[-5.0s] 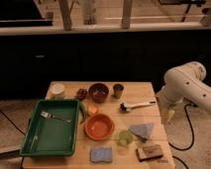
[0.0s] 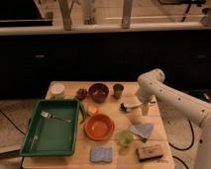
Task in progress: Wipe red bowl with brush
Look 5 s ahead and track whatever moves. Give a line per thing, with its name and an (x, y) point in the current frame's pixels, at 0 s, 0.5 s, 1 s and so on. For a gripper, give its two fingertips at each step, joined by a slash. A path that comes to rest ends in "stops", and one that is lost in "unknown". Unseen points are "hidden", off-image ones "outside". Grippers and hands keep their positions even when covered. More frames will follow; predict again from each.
white dish brush with black bristles: (136, 106) (137, 106) (138, 107) (139, 107) (140, 107) (141, 108) (142, 108) (143, 108) (144, 109) (145, 109) (146, 109)
robot's right gripper: (144, 115)/(136, 97) (144, 115)/(136, 98) (145, 116)/(137, 99) (147, 117)/(138, 100) (147, 117)/(139, 101) (147, 116)/(141, 104) (146, 114)/(143, 106) (147, 109)/(146, 108) (149, 109)/(149, 108) (152, 109)/(150, 107) (152, 111)/(150, 107)

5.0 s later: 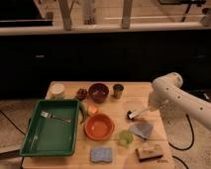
white dish brush with black bristles: (146, 109) (144, 109) (142, 109) (140, 109) (138, 109) (136, 109) (134, 109) (132, 109) (129, 109) (127, 109) (128, 107)
robot's right gripper: (152, 111)/(150, 107) (151, 114)/(147, 107) (149, 114)/(146, 107) (146, 111)/(144, 109) (143, 110)/(142, 108) (141, 110)/(140, 108) (137, 111)/(136, 109) (133, 112)/(132, 110) (129, 113)/(128, 111) (132, 108)/(130, 106) (134, 104)/(133, 102)

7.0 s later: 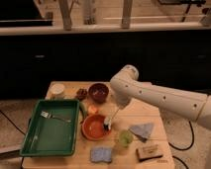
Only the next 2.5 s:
white dish brush with black bristles: (115, 114) (108, 114) (102, 113) (99, 115) (98, 120) (98, 123)
red bowl: (96, 127) (92, 129) (91, 130) stops
robot's right gripper: (121, 109)/(119, 108) (114, 107)/(112, 106) (108, 108)/(106, 107) (104, 108)/(102, 107) (101, 114)/(99, 113) (105, 117)/(103, 116)

